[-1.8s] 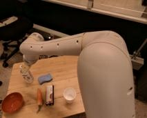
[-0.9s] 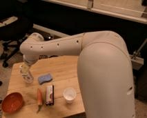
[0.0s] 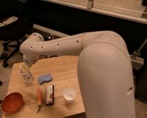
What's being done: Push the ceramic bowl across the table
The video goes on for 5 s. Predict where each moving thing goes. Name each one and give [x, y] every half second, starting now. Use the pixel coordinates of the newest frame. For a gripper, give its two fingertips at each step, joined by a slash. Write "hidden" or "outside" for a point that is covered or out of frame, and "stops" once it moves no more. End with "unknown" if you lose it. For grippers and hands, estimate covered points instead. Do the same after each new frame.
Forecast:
robot's right gripper: [23, 72]/[34, 58] [23, 72]/[34, 58] [23, 72]/[34, 58] [15, 78]/[24, 62] [9, 96]/[13, 80] [12, 100]/[13, 96] [14, 103]/[14, 102] [12, 110]/[13, 109] [16, 110]/[16, 109] [16, 114]/[16, 113] [14, 115]/[14, 114]

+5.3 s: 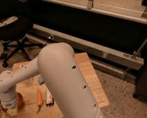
red-brown ceramic bowl: [13, 103] [13, 103] [12, 102] [12, 102] [12, 102] [12, 100] [11, 96] [11, 91] [11, 88] [11, 86] [12, 86]
robot's right gripper: [12, 116]/[12, 115] [9, 116]/[9, 115] [8, 115]/[8, 113] [7, 116]/[7, 115] [8, 117]/[8, 117] [8, 117]/[8, 116] [6, 112]/[6, 111] [5, 105]/[5, 104] [3, 99]/[3, 98] [2, 98]/[2, 97] outside

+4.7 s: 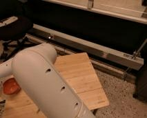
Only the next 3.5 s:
red-brown ceramic bowl: [12, 86] [12, 86] [12, 86] [12, 86] [13, 84] [14, 81] hidden hidden
robot's right gripper: outside outside [0, 107]/[1, 105] [4, 104]/[4, 103] [6, 99]/[6, 98] [6, 96]/[6, 95] [7, 90]/[8, 89] [7, 85]/[7, 84]

